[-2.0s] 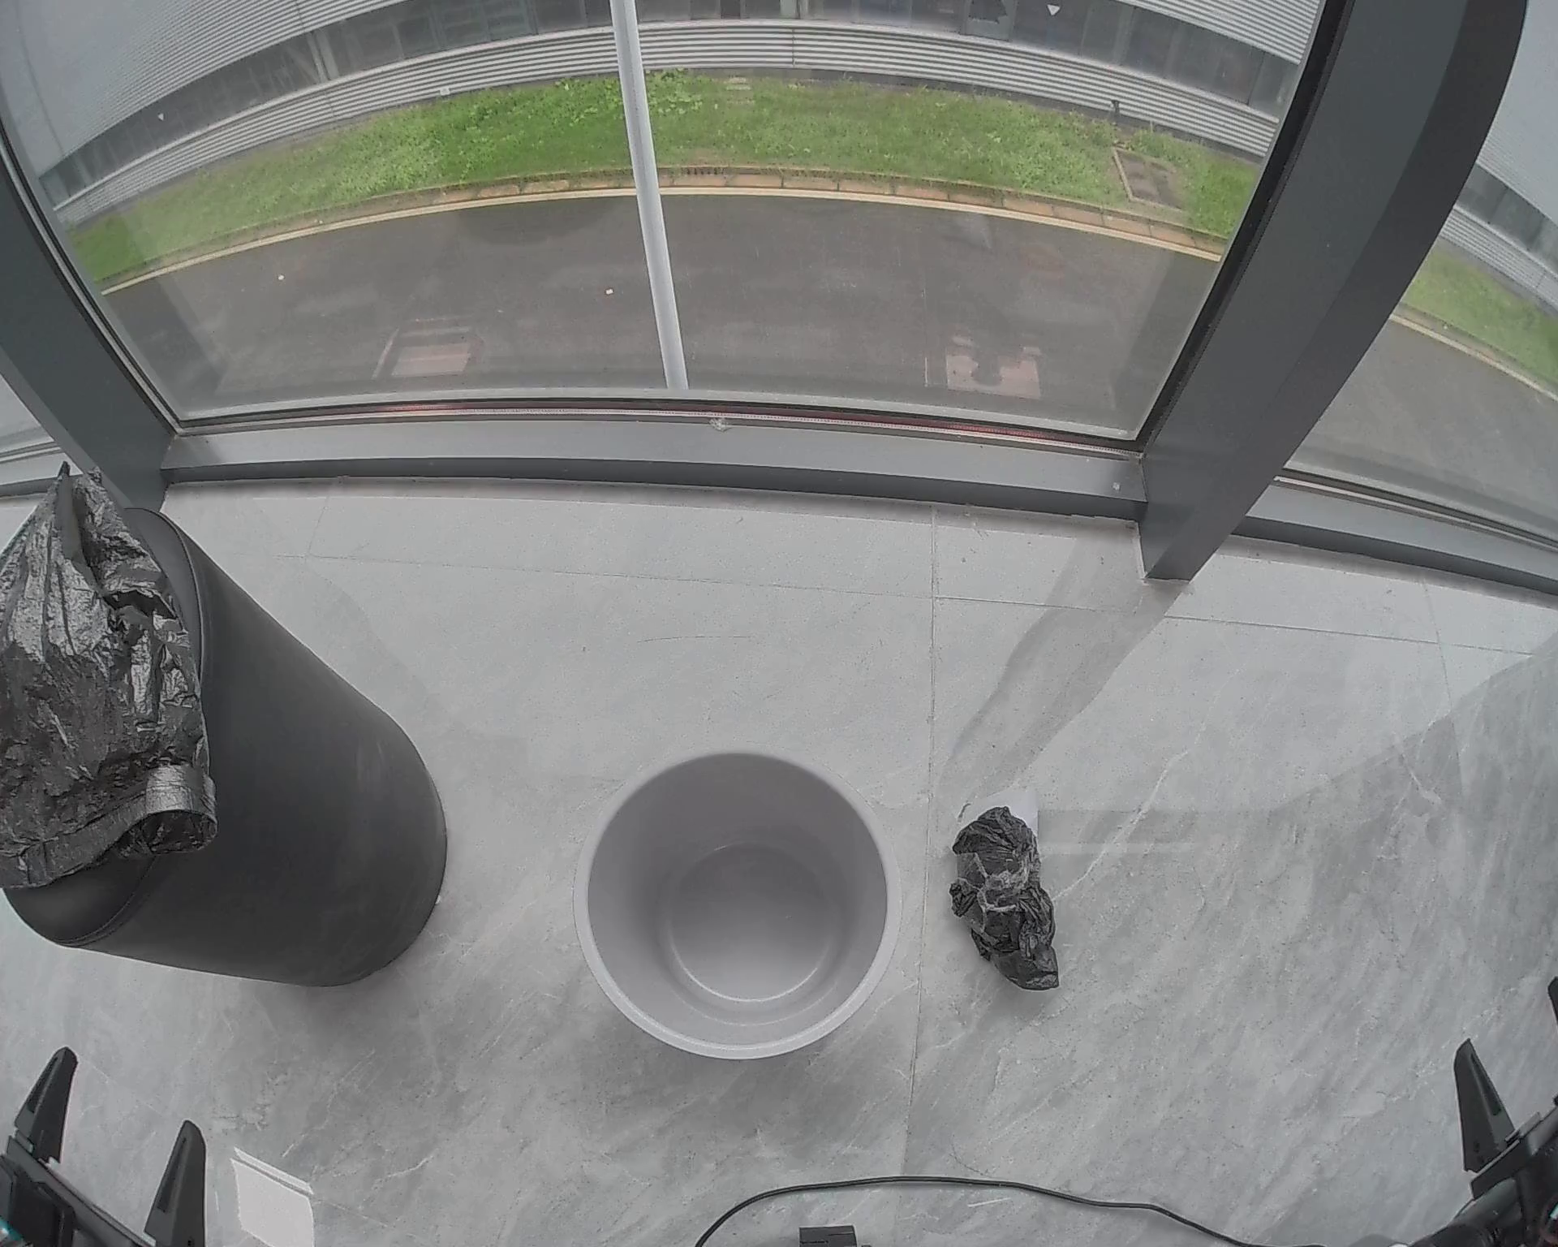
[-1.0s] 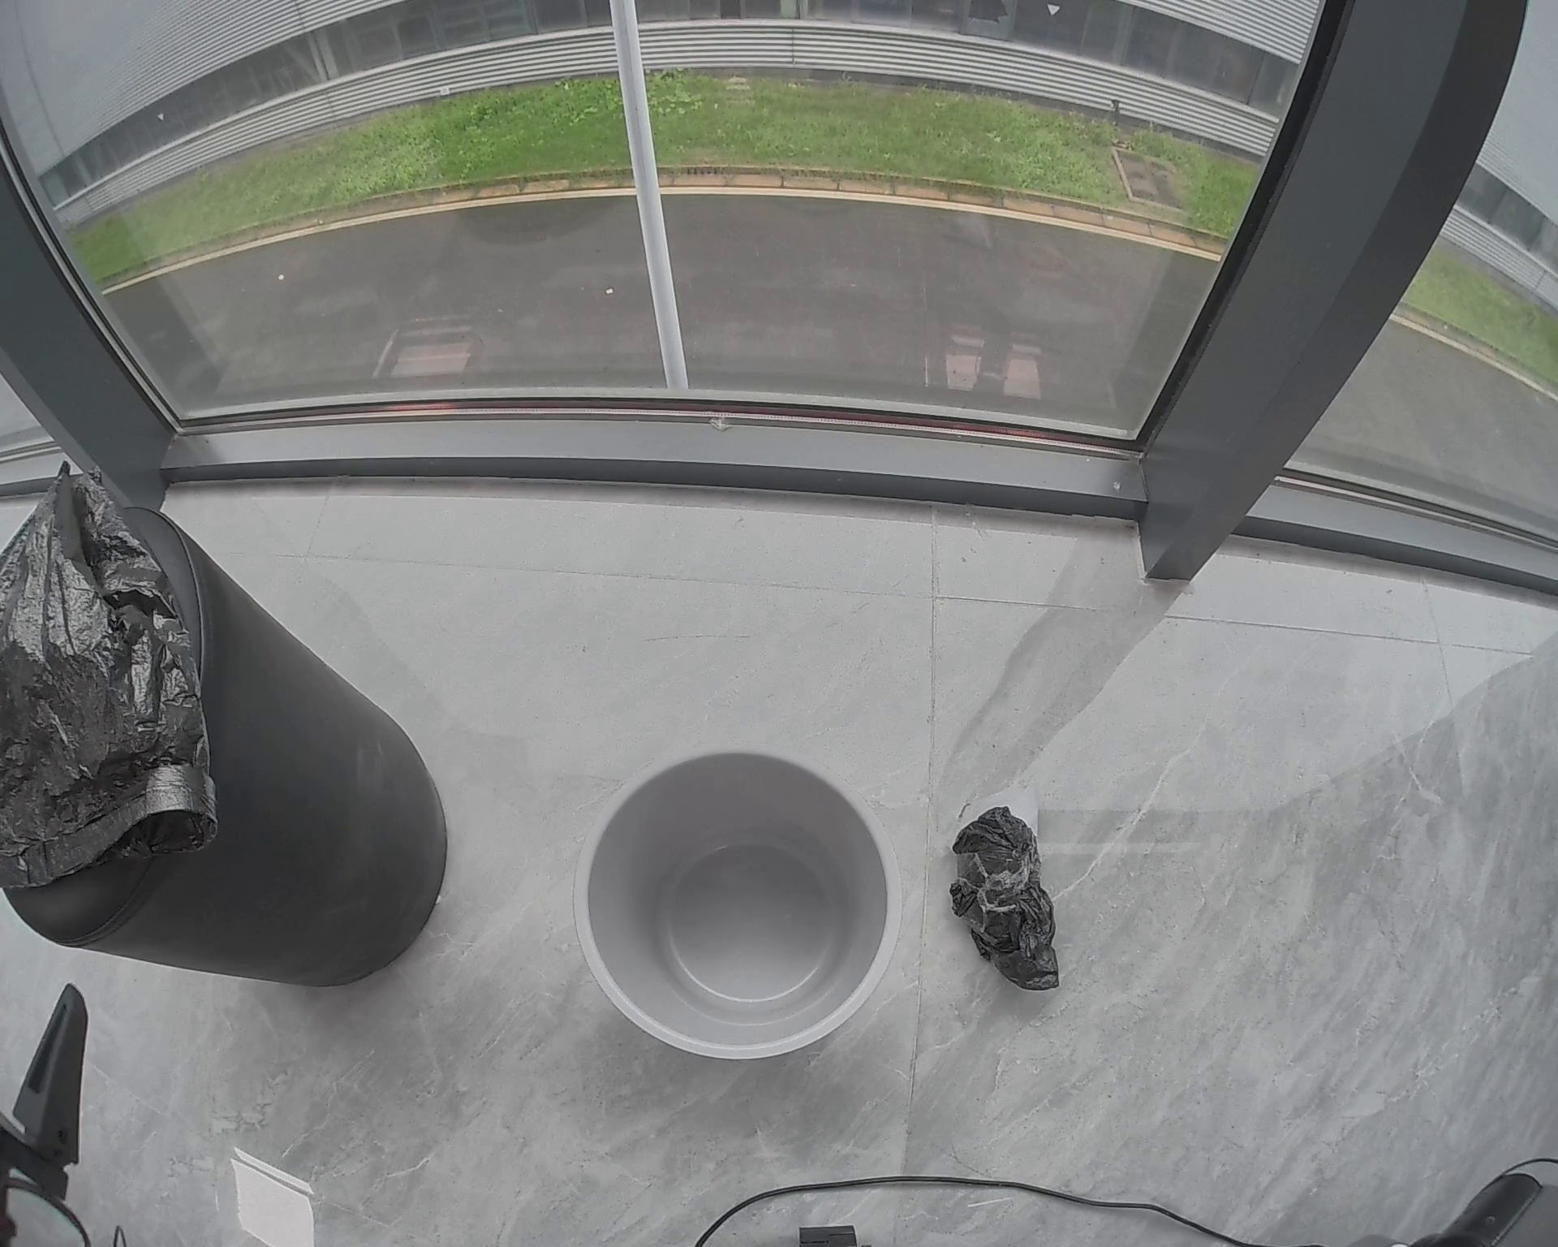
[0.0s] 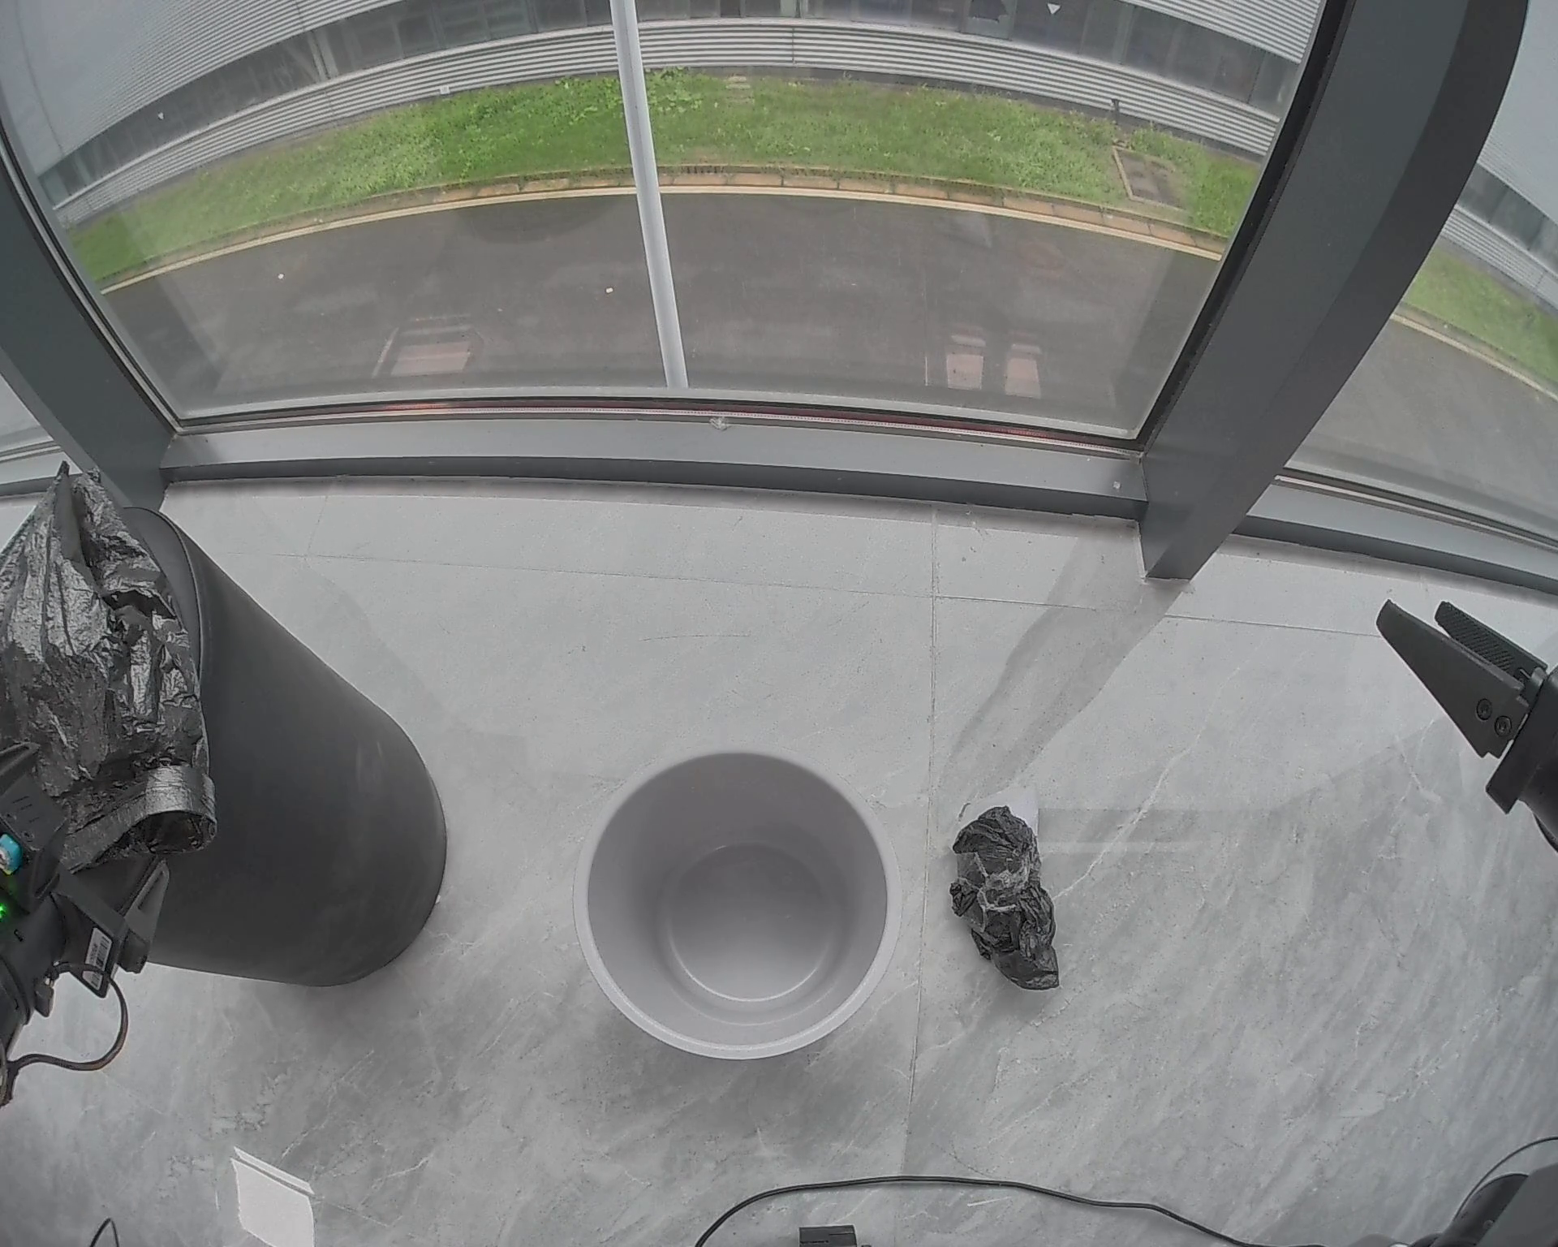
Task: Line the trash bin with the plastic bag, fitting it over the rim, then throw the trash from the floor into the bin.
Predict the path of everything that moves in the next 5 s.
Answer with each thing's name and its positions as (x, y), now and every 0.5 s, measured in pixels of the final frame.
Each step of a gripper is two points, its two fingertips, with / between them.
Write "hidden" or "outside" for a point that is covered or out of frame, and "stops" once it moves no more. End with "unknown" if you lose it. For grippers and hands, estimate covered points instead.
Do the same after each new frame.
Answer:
black plastic bag: (93, 687) (93, 687) (93, 687) (93, 687) (92, 686) (91, 680) (110, 673) (164, 698) (306, 765) (497, 823) (584, 677)
robot's left gripper: (49, 762)/(167, 874) (51, 719)/(166, 817) (68, 725)/(180, 818) (74, 724)/(185, 816) (80, 731)/(182, 817) (127, 778)/(132, 782) (171, 732)/(177, 733) (223, 682)/(225, 677) (284, 800)/(283, 794) (446, 809)/(448, 804) (556, 683)/(559, 676)
robot's right gripper: (1391, 611)/(1443, 613) (1386, 619)/(1438, 620) (1389, 609)/(1436, 620) (1382, 619)/(1430, 629) (1380, 620)/(1428, 630) (1380, 620)/(1429, 630) (1377, 629)/(1425, 637) (1312, 719)/(1370, 702) (1228, 905)/(1315, 797) (1091, 925)/(1186, 826) (826, 1003)/(955, 895)

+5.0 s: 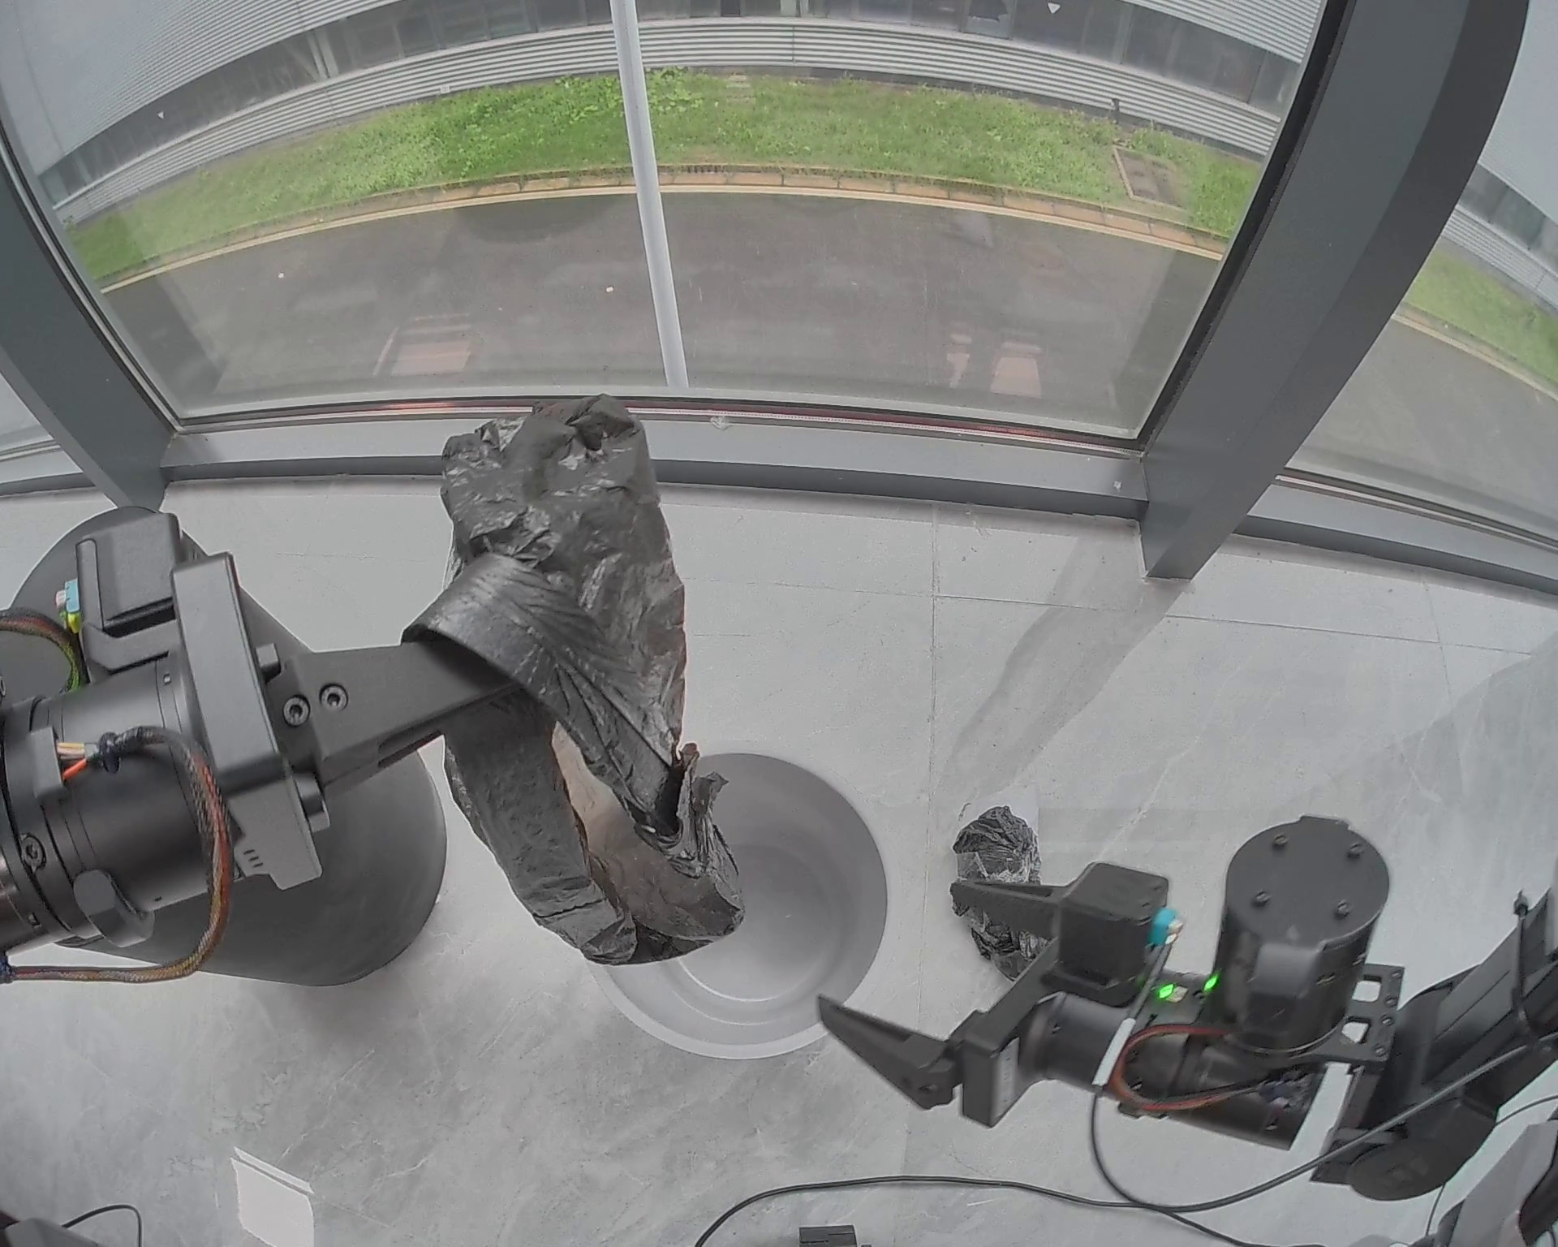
black plastic bag: (584, 677) (622, 665) (631, 667) (609, 653) (600, 653) (599, 663) (629, 724) (681, 813) (734, 902) (761, 917) (771, 883)
robot's left gripper: (556, 683)/(559, 676) (609, 641)/(613, 634) (611, 656)/(615, 648) (598, 659)/(601, 650) (579, 654)/(582, 645) (569, 648)/(571, 638) (525, 692)/(527, 684) (497, 801)/(498, 796) (587, 827)/(589, 822) (642, 808)/(644, 804) (649, 778)/(651, 773)
robot's right gripper: (826, 1003)/(955, 895) (740, 1017)/(872, 931) (726, 966)/(861, 893) (693, 932)/(833, 867) (665, 929)/(805, 864) (737, 899)/(744, 896) (805, 978)/(812, 974) (822, 1124)/(826, 1119) (870, 1143)/(874, 1139) (866, 1072)/(870, 1069) (882, 1019)/(886, 1016)

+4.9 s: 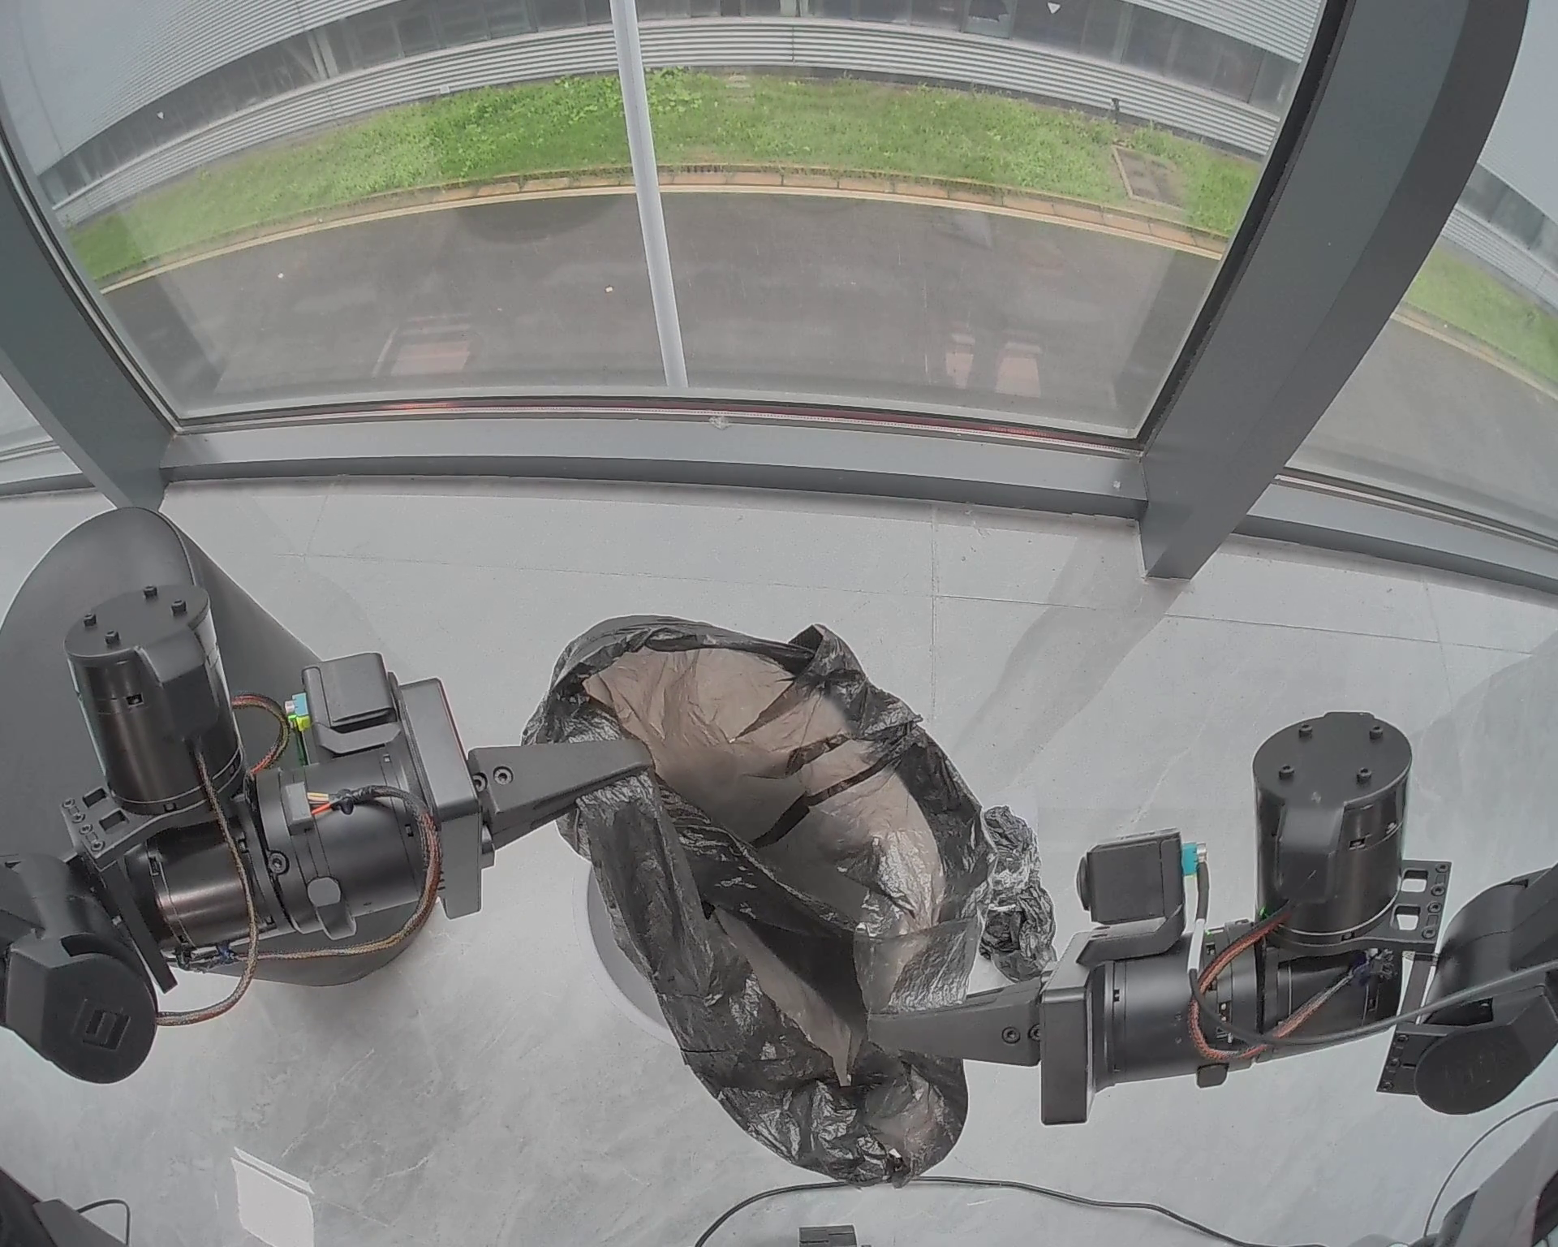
black plastic bag: (769, 882) (777, 886) (738, 838) (717, 820) (713, 846) (730, 876) (751, 905) (755, 923) (749, 927) (744, 913) (740, 900)
robot's left gripper: (647, 776)/(649, 771) (663, 791)/(665, 786) (665, 767)/(667, 763) (648, 762)/(650, 758) (653, 800)/(655, 796) (655, 872)/(657, 868) (655, 899)/(657, 894) (612, 910)/(615, 906) (587, 935)/(589, 932) (582, 881)/(584, 878) (561, 916)/(563, 913)
robot's right gripper: (876, 1030)/(880, 1026) (873, 1005)/(877, 1002) (804, 916)/(808, 914) (749, 860)/(754, 859) (762, 917)/(766, 915) (818, 995)/(823, 993) (867, 1001)/(871, 999) (898, 969)/(902, 967) (899, 947)/(903, 945) (899, 932)/(903, 931) (916, 913)/(920, 911)

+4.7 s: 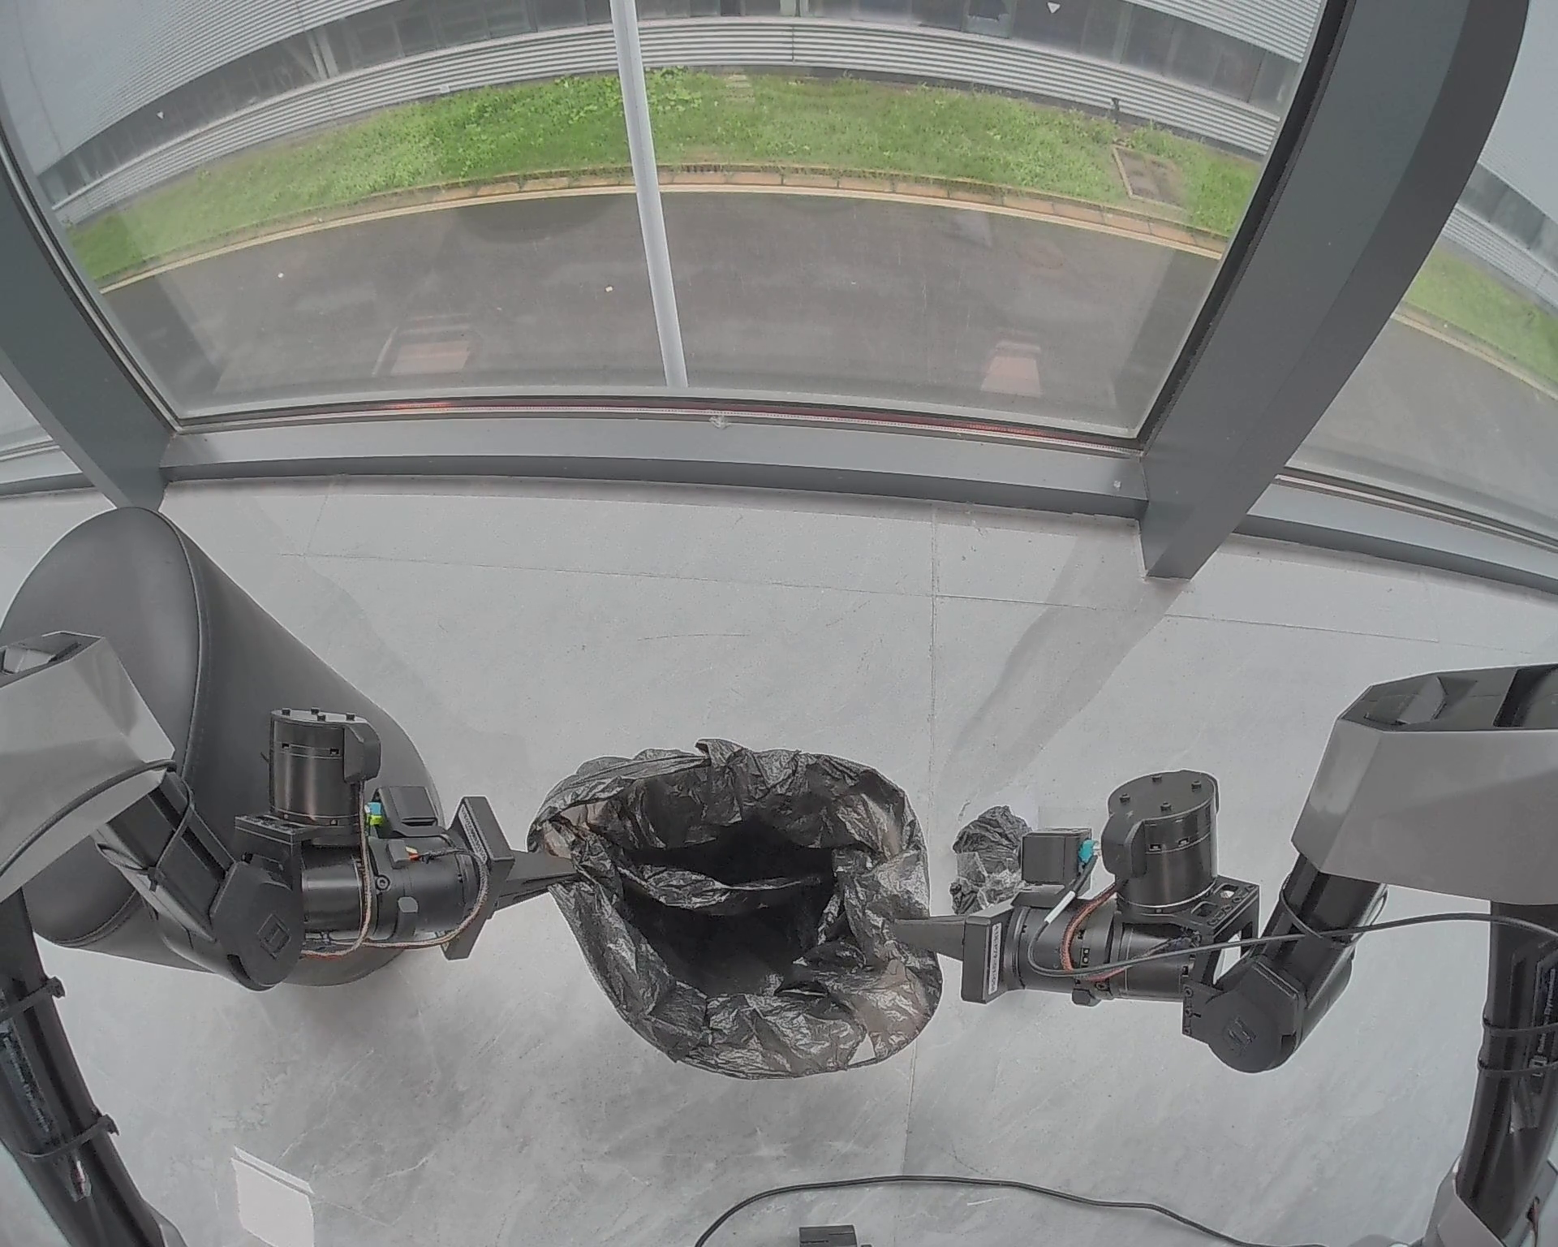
black plastic bag: (743, 906) (738, 895) (735, 887) (735, 889) (726, 894) (721, 895) (719, 892) (716, 889) (718, 889) stops
robot's left gripper: (578, 884)/(580, 880) (553, 916)/(556, 913) (562, 887)/(565, 884) (562, 896)/(564, 893) (557, 936)/(560, 933) (555, 927)/(558, 924) (562, 884)/(565, 881) (537, 865)/(540, 862) (542, 875)/(544, 872) (517, 908)/(584, 843) (493, 884)/(559, 819)
robot's right gripper: (901, 929)/(905, 928) (915, 902)/(919, 901) (923, 864)/(928, 863) (934, 860)/(938, 859) (939, 871)/(943, 869) (926, 876)/(930, 875) (882, 819)/(887, 818) (858, 773)/(863, 772) stops

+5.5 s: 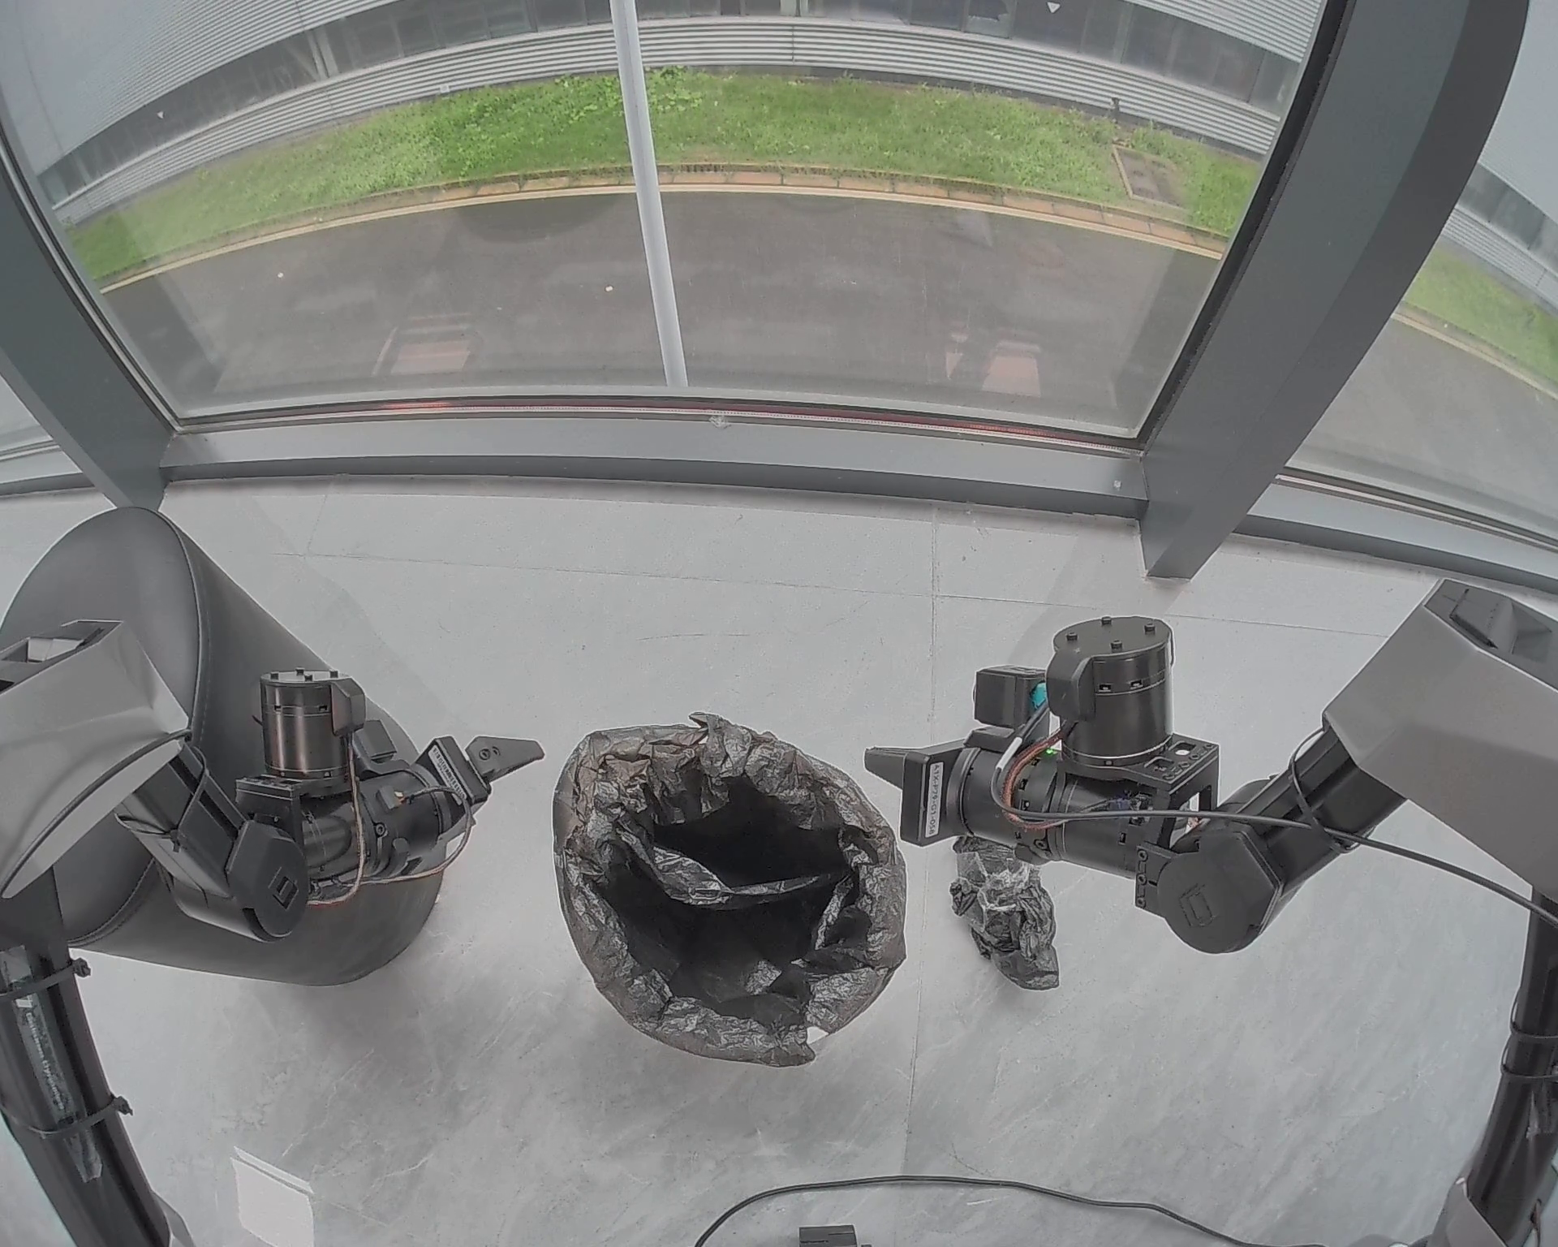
robot's left gripper: (481, 831)/(544, 765) (534, 817)/(603, 758) (561, 851)/(631, 800) (559, 860)/(629, 808) (557, 860)/(627, 797) (658, 881)/(751, 830) (684, 900)/(784, 862) (689, 873)/(791, 851) (683, 902)/(781, 883) (686, 906)/(785, 885) (658, 891)/(768, 857)

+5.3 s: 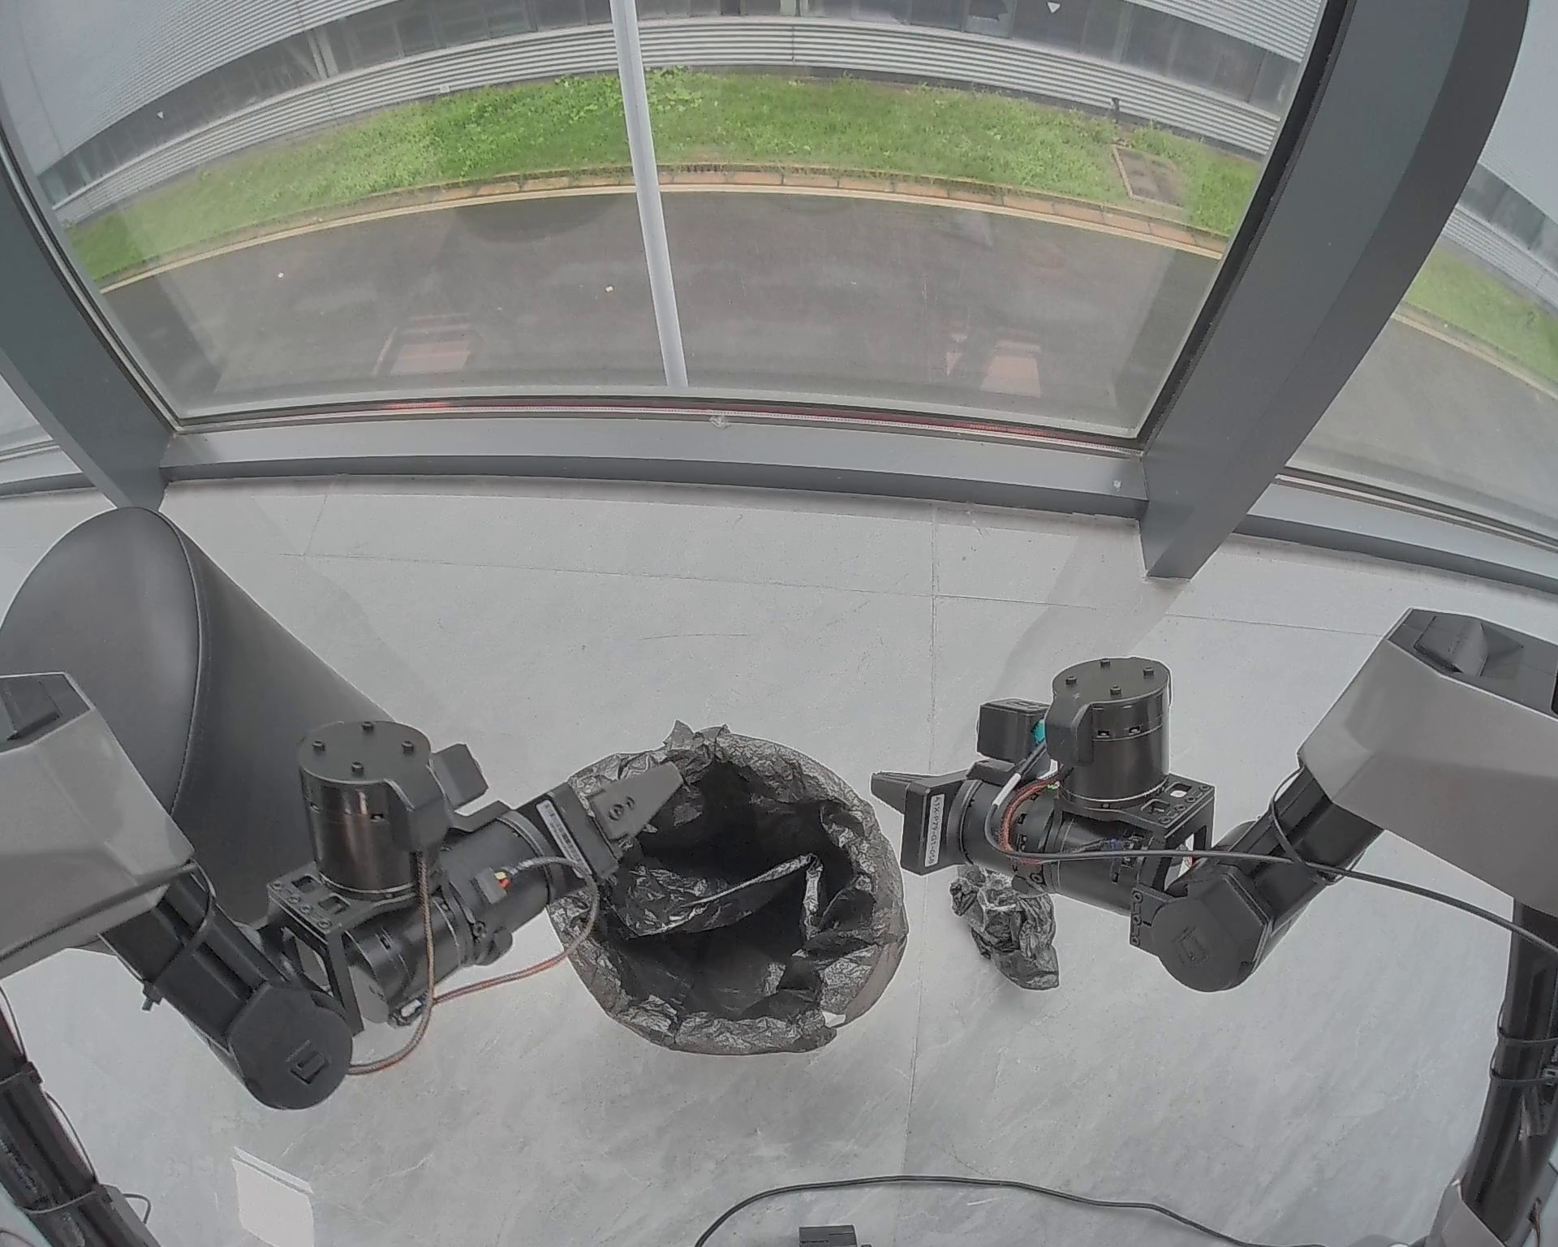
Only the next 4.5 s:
robot's left gripper: (577, 836)/(676, 787) (528, 815)/(607, 760) (550, 851)/(626, 799) (546, 853)/(625, 805) (540, 854)/(621, 807) (411, 763)/(513, 739) (337, 725)/(434, 694) (330, 720)/(422, 688) (331, 723)/(423, 692) (340, 736)/(431, 707)
robot's right gripper: (876, 784)/(881, 783) (876, 785)/(882, 784) (877, 790)/(882, 789) (877, 791)/(882, 791) (880, 795)/(885, 794) (958, 764)/(963, 762) (1040, 801)/(1045, 799) (1027, 822)/(1032, 820) (948, 798)/(1048, 767) (965, 812)/(1059, 774)

